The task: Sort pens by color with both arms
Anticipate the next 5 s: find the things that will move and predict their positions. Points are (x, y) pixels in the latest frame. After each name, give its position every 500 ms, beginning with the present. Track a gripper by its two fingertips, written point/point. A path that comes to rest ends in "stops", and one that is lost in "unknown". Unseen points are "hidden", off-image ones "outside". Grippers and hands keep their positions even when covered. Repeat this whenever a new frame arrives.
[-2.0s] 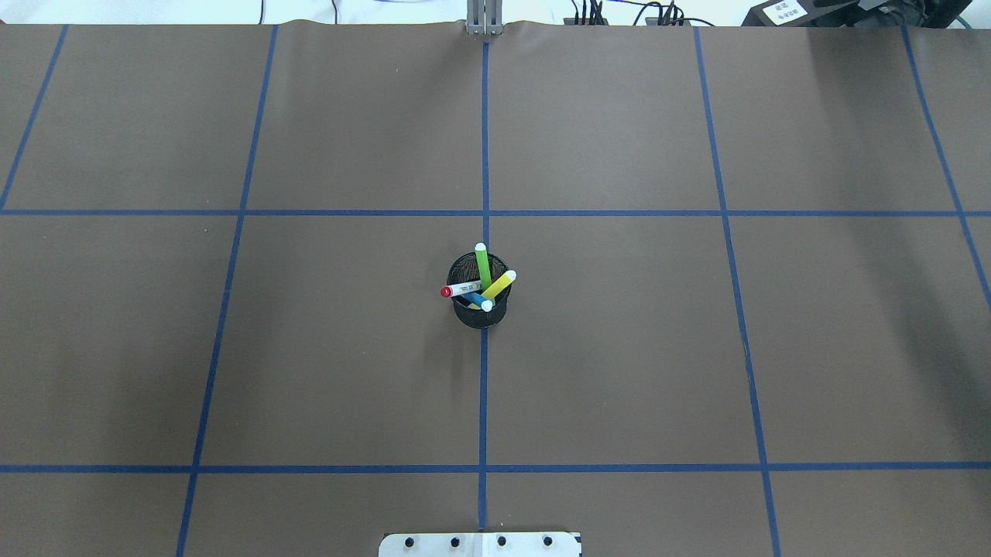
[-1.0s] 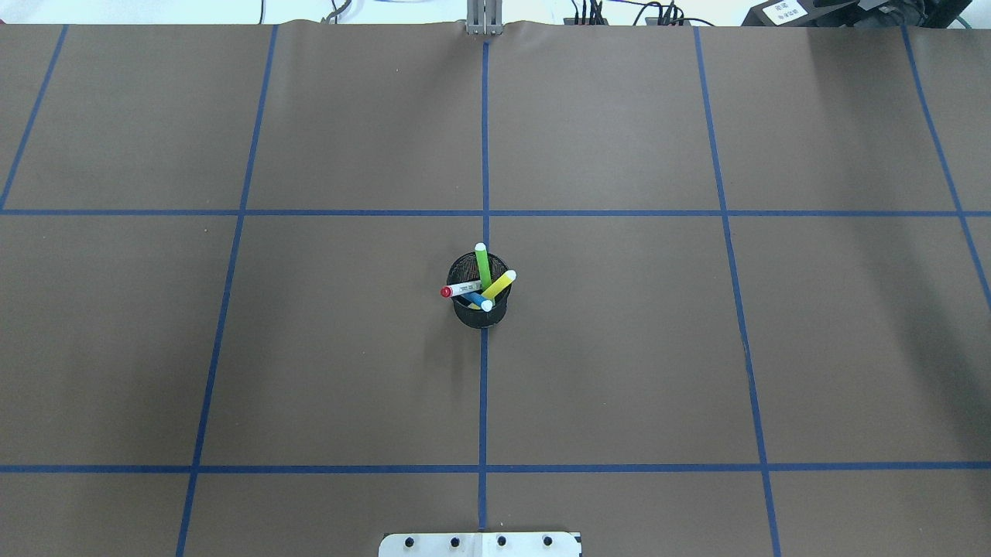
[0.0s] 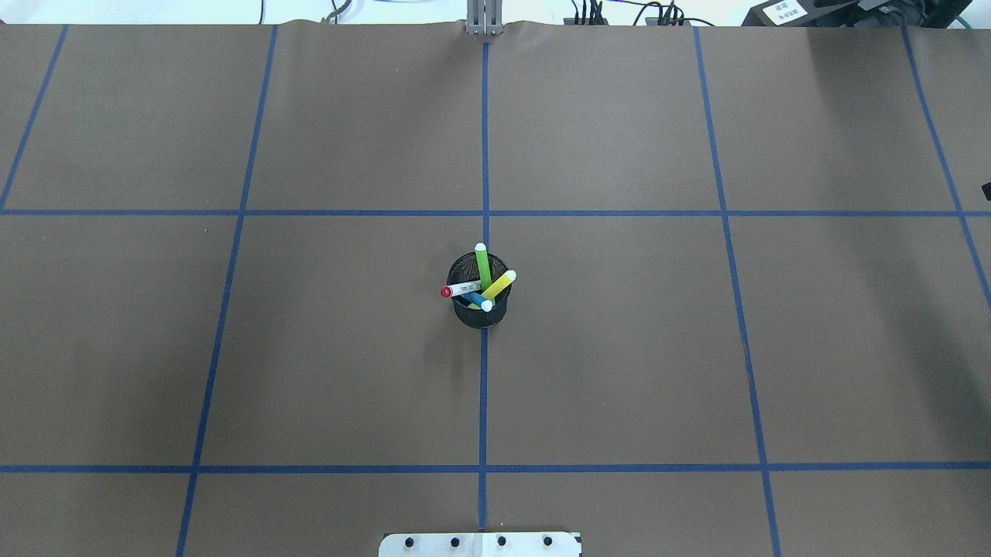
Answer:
robot's right gripper: (988, 194)/outside (898, 203)/(949, 206) (715, 208)/(774, 228) (562, 257)/(622, 285) (496, 288)/(554, 320) (473, 287)/(524, 325) (479, 289)/(523, 327) (468, 286)/(507, 322) (470, 289)/(502, 319) (475, 295)/(496, 316) (477, 301)/(487, 310)

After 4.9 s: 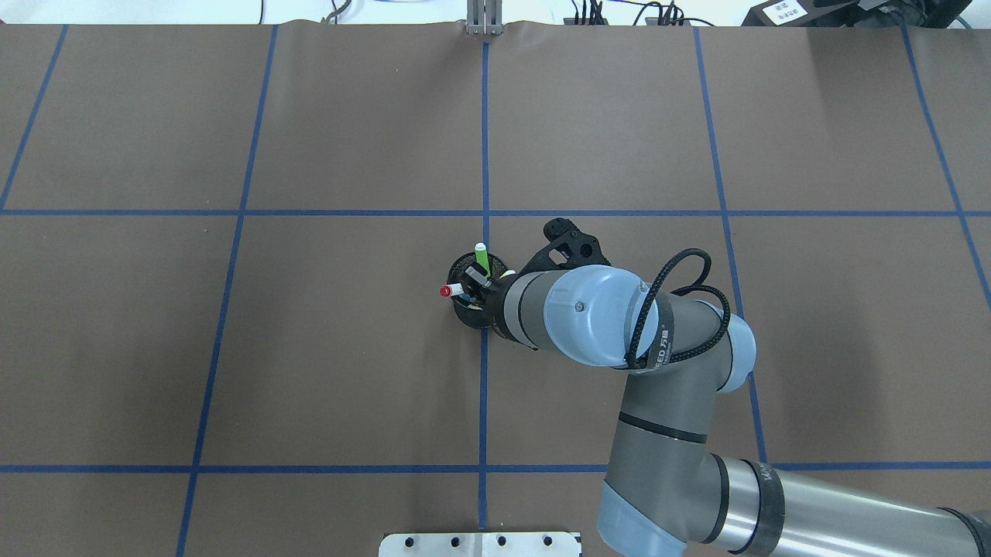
blue pen: (474, 297) (482, 300) (504, 294) (528, 260) (576, 185) hidden (610, 101) (615, 135) (615, 154) (606, 158) (606, 159)
robot's left gripper: outside outside outside outside outside outside outside outside outside outside (22, 174)/(89, 168)
robot's right gripper: (479, 301)/(488, 309) (484, 307)/(493, 316) (509, 294)/(519, 304) (531, 253)/(541, 264) (582, 177)/(593, 187) (612, 121)/(623, 127) (610, 112)/(621, 115) (615, 149)/(625, 150) (616, 166)/(626, 166) (601, 164)/(637, 166) (608, 148)/(660, 153)

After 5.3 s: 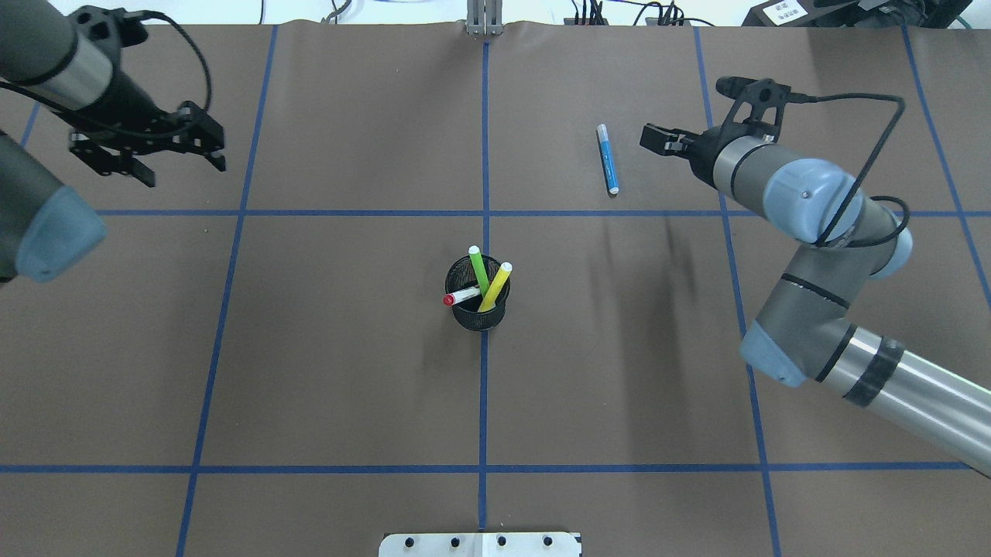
robot's left gripper: (153, 181)/(219, 167) (302, 239)/(364, 219) (380, 261)/(439, 240) (417, 265)/(471, 239) (416, 292)/(471, 267) (424, 307)/(469, 285) (428, 309)/(468, 290) (433, 309)/(471, 291) (437, 307)/(470, 292) stops
robot's right gripper: (650, 131)/(702, 138) (736, 114)/(785, 129) (788, 106)/(837, 126) (792, 107)/(841, 127) (792, 106)/(841, 127) (794, 108)/(842, 128) (797, 112)/(846, 132) stops

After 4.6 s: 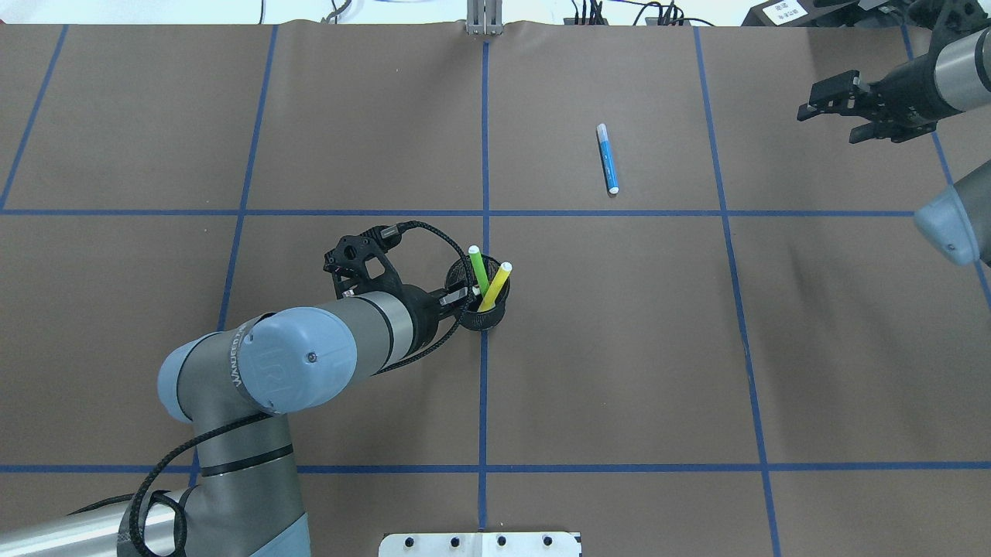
red and white pen: (468, 292) (466, 292) (459, 275) (450, 257) (447, 183) hidden hidden hidden hidden hidden (557, 161)
robot's left gripper: (443, 304)/(465, 294) (445, 302)/(463, 294) (453, 291)/(463, 287) (427, 264)/(438, 258) (429, 181)/(440, 175) (493, 123)/(503, 116) (524, 110)/(534, 104) (527, 120)/(536, 115) (535, 139)/(544, 134) (533, 149)/(575, 132) (495, 145)/(548, 122)
robot's right gripper: (801, 116)/(849, 137) (801, 116)/(850, 136) (801, 115)/(850, 135) (801, 112)/(850, 132) (803, 109)/(851, 130) (806, 105)/(855, 126) (807, 106)/(856, 127) (810, 105)/(859, 126) (810, 106)/(859, 127) (806, 106)/(855, 127) (732, 115)/(779, 142)

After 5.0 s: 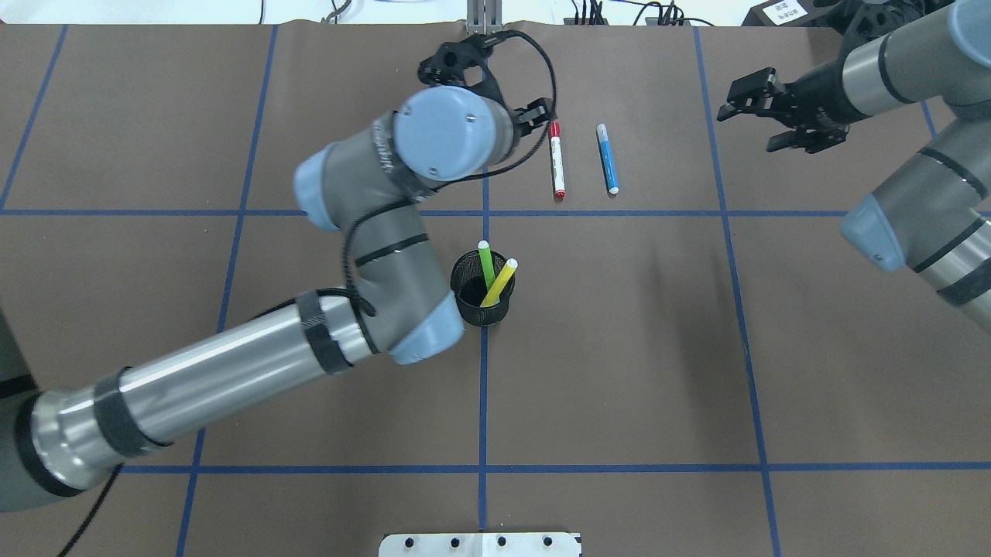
yellow pen: (499, 283) (499, 283) (499, 283) hidden hidden (499, 283) (499, 283) (499, 283) (493, 286) (457, 280) (476, 278)
robot's left gripper: (483, 144)/(536, 121) (327, 125)/(380, 104) (173, 116)/(227, 103) (76, 131)/(128, 124) (62, 136)/(116, 129) stops
robot's right gripper: (723, 118)/(769, 145) (590, 171)/(636, 206) (463, 196)/(521, 226) (430, 213)/(482, 233) (457, 238)/(502, 244) (463, 242)/(501, 246) (469, 248)/(498, 251) (477, 251)/(492, 252) (473, 248)/(485, 249) (448, 216)/(461, 217) (446, 163)/(461, 165)

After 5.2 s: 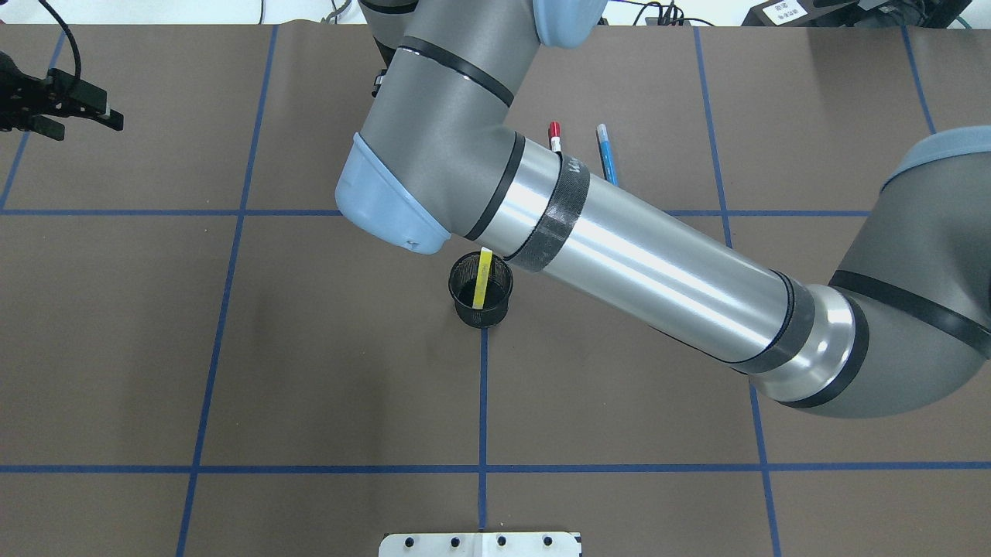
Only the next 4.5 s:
green pen: hidden (446, 113) hidden hidden hidden hidden hidden hidden hidden (495, 159)
robot's left gripper: (64, 133)/(119, 124) (60, 133)/(115, 125) (12, 159)/(68, 150) outside/(32, 174) outside/(31, 173) outside/(33, 172) outside/(33, 170) outside/(34, 169) outside/(36, 166) (31, 160)/(90, 142)
robot's right gripper: (448, 144)/(463, 145) (445, 78)/(459, 82) (464, 33)/(477, 37) (480, 79)/(492, 81) (494, 105)/(505, 107) (497, 112)/(509, 114) (496, 122)/(507, 124) (485, 130)/(505, 132) (470, 125)/(512, 126) (532, 118)/(573, 121)

